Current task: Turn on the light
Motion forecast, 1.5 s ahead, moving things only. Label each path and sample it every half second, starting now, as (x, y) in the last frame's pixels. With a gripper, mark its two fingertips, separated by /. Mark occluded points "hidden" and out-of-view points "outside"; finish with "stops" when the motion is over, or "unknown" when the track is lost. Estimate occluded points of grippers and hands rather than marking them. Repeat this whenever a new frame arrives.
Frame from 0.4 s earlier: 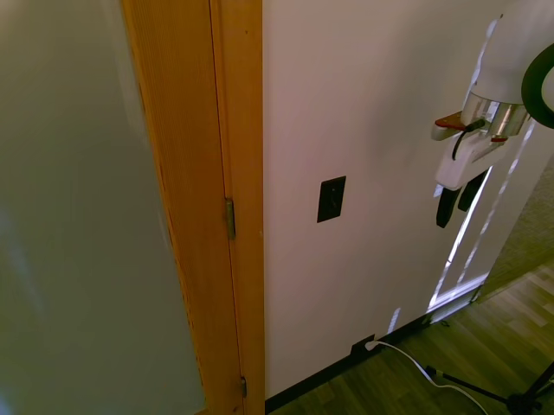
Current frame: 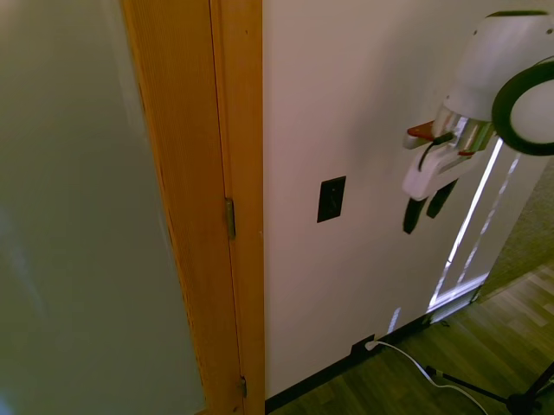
robot gripper: (407, 233)/(430, 218) (335, 220)/(365, 214) (318, 212)/(351, 207) (324, 211)/(345, 207)

